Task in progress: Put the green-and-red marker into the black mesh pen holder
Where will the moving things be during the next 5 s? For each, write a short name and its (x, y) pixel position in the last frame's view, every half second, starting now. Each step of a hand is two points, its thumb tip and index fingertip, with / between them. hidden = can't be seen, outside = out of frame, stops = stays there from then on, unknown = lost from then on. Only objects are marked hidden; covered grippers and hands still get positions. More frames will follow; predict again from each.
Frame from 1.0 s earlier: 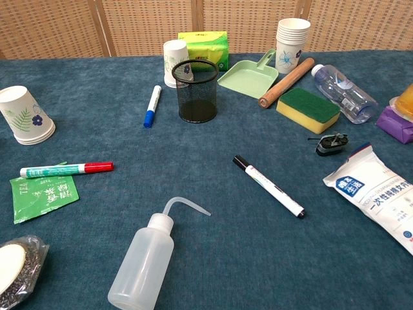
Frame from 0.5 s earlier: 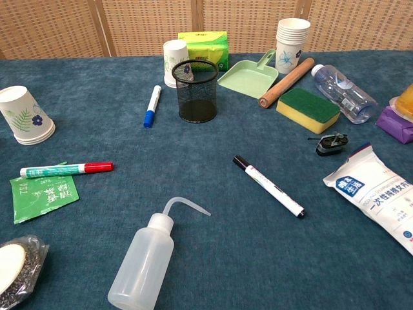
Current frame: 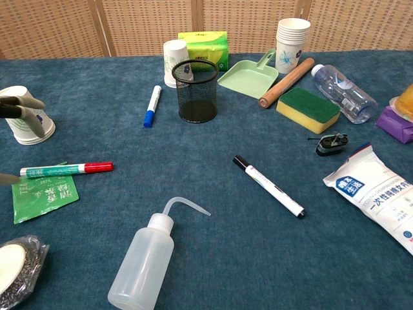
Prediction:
green-and-red marker: (67, 170) (67, 170) (67, 170) (67, 168) (78, 154) (97, 106) (122, 30) (167, 17) (196, 29) (207, 71) (203, 81)
five-fingered robot hand: (19, 180)/(43, 136) (70, 183)/(86, 152) (79, 180)/(92, 158) (79, 176)/(86, 160) (88, 161)/(92, 147) (105, 111)/(108, 96) (129, 21)/(125, 16) (175, 5)/(168, 2) (204, 21)/(194, 11) (209, 29)/(203, 2) (160, 25)/(146, 0)

